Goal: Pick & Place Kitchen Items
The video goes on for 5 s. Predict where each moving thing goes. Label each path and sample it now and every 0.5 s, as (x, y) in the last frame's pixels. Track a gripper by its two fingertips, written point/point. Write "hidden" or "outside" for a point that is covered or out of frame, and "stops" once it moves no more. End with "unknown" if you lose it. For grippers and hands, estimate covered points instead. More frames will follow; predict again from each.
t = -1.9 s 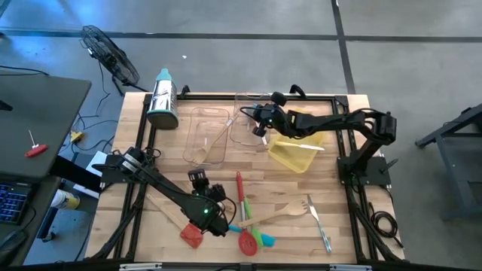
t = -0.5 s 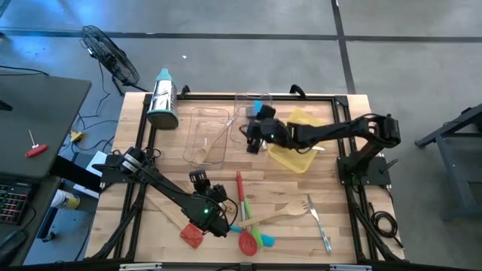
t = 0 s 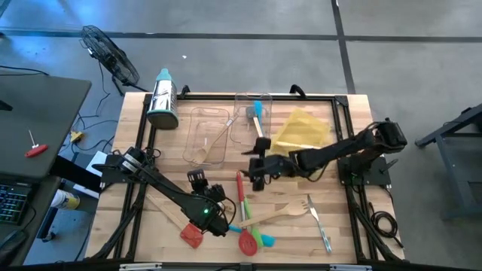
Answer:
robot's left gripper: (204, 180)/(206, 186) (207, 175)/(209, 184) (208, 173)/(210, 186) (213, 174)/(215, 186) (224, 181)/(225, 194) (228, 184)/(229, 197) (231, 186)/(233, 200) (231, 186)/(233, 200) (233, 187)/(235, 201) stops
robot's right gripper: (239, 168)/(241, 153) (245, 180)/(246, 165) (253, 209)/(249, 194) (267, 227)/(263, 213) (292, 248)/(295, 237) (306, 250)/(314, 241) (318, 239)/(330, 234) (320, 240)/(333, 235) (318, 241)/(330, 236) (323, 240)/(324, 239) (324, 238)/(325, 237)

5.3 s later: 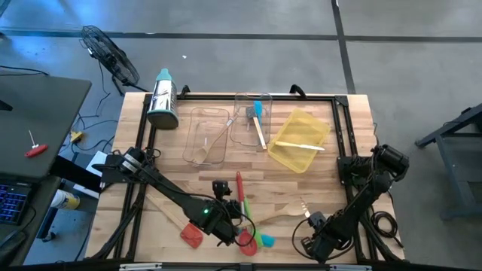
metal table knife: (315, 224) (321, 217) (328, 210) (310, 175) (292, 140) (294, 138) (299, 134) (304, 130) (300, 131) (299, 136) (301, 141)
robot's left gripper: (232, 191)/(232, 206) (232, 192)/(232, 206) (232, 192)/(232, 206) (232, 191)/(232, 206) (228, 188)/(227, 203) (216, 182)/(216, 195) stops
robot's right gripper: (324, 237)/(325, 237) (328, 237)/(329, 236) (337, 219)/(338, 218) (307, 183)/(308, 182) (302, 145)/(303, 144) (298, 149)/(298, 148) (302, 149)/(303, 149) (306, 133)/(307, 132) (302, 134)/(303, 134) (301, 149)/(302, 149) (305, 156)/(306, 156)

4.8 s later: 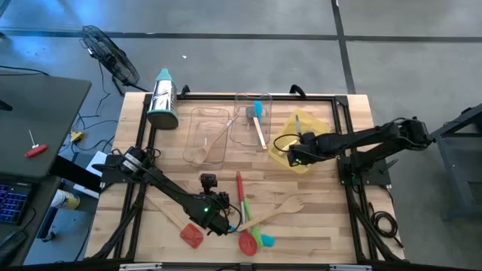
robot's left gripper: (215, 181)/(215, 194) (214, 183)/(215, 196) (215, 183)/(215, 196) (215, 183)/(215, 196) (217, 184)/(217, 197) (217, 184)/(217, 197) (218, 179)/(219, 192) (230, 179)/(231, 193) (233, 180)/(234, 194) stops
robot's right gripper: (305, 155)/(306, 155) (306, 156)/(307, 156) (304, 156)/(307, 156) (301, 153)/(305, 152) (290, 146)/(298, 143) (279, 138)/(286, 133) (272, 186)/(269, 176) (272, 211)/(270, 201) (270, 218)/(267, 208) stops

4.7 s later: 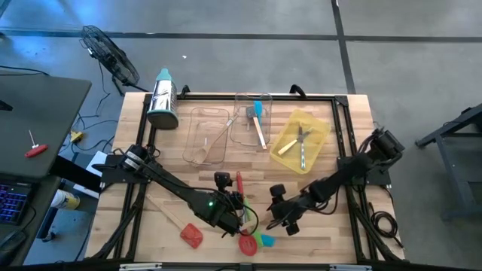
wooden fork: (274, 213) (275, 214) (276, 215) (277, 215) (284, 208) (280, 205) (273, 207) (275, 216) (275, 220) (272, 218) (269, 216)
robot's left gripper: (233, 181)/(234, 194) (233, 181)/(235, 195) (233, 183)/(234, 197) (231, 184)/(231, 198) (228, 182)/(228, 196) (229, 180)/(231, 194) (227, 188)/(232, 203) (246, 213)/(246, 231) (266, 214)/(263, 234) (271, 225)/(265, 245) (275, 220)/(269, 239)
robot's right gripper: (271, 221)/(267, 211) (269, 215)/(268, 208) (269, 213)/(268, 210) (269, 214)/(268, 211) (274, 209)/(274, 205) (270, 207)/(270, 203) (265, 209)/(265, 204) (267, 221)/(267, 217) (269, 227)/(268, 223) (266, 221)/(265, 216) (264, 218)/(263, 213)

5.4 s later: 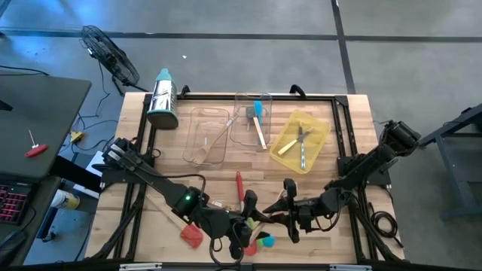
wooden fork: (268, 216) (267, 215) (258, 205) (233, 172) (208, 139) (204, 133) (205, 138) (206, 142) stops
robot's left gripper: (274, 224)/(271, 235) (273, 226)/(272, 231) (269, 212)/(268, 217) (239, 166)/(240, 171) (217, 129)/(219, 133) (213, 121)/(216, 124) (216, 129)/(218, 132) (214, 131)/(217, 134) (213, 127)/(219, 132) (216, 133)/(221, 140) (205, 170)/(205, 180)
robot's right gripper: (263, 218)/(263, 214) (263, 219)/(262, 212) (265, 207)/(269, 186) (267, 206)/(272, 187) (265, 209)/(268, 190) (263, 209)/(265, 191) stops

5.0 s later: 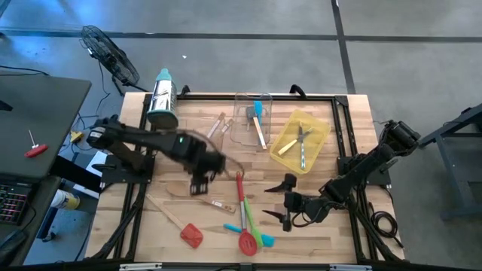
robot's left gripper: (205, 170)/(205, 180) (189, 193)/(190, 204) (180, 208)/(179, 219) (186, 209)/(183, 220) (181, 216)/(178, 227) (172, 221)/(170, 231) (166, 219)/(165, 229) (169, 212)/(168, 223) (170, 212)/(168, 222) (172, 212)/(170, 223) (179, 223)/(176, 233)
robot's right gripper: (263, 210)/(264, 192) (265, 222)/(263, 204) (262, 217)/(261, 199) (260, 218)/(259, 201) (259, 219)/(258, 201) (258, 227)/(255, 210) (254, 234)/(250, 216) (254, 244)/(248, 225) (255, 259)/(246, 239) (249, 259)/(241, 240) (248, 259)/(241, 240)

